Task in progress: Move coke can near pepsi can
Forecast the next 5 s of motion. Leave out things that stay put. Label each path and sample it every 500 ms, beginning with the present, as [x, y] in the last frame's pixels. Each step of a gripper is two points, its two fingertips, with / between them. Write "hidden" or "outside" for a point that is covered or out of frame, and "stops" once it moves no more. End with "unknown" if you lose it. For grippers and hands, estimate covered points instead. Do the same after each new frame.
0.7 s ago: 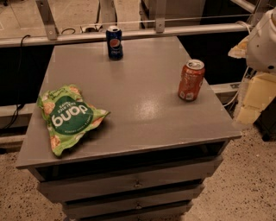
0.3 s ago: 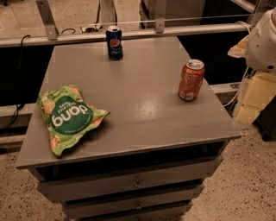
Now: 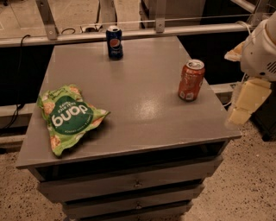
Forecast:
red coke can: [191, 81] [191, 81] [191, 81] [191, 81] [191, 81] [191, 80] [198, 73] [204, 66] [198, 65] [183, 60] [154, 48]
robot gripper: [230, 125]/[226, 57] [215, 119]/[220, 57] [199, 112]/[213, 57] [187, 104]/[207, 58] [182, 98]/[202, 61] [180, 90]/[194, 68] [187, 79]/[198, 65] [192, 71]/[204, 57] [186, 71]/[198, 56] [171, 67]/[183, 51] [144, 55]/[154, 40]

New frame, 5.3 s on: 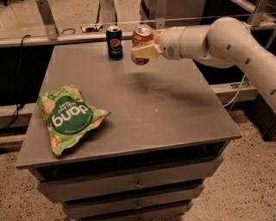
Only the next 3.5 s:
red coke can: [142, 45] [135, 43] [129, 42] [129, 44] [131, 45] [131, 46] [131, 47] [131, 48]
robot gripper: [133, 52]/[143, 37] [126, 48]/[136, 35] [119, 46]/[129, 35] [120, 47]/[130, 36] [121, 48]/[131, 37] [120, 49]/[132, 37] [121, 53]/[136, 35] [122, 56]/[139, 34]

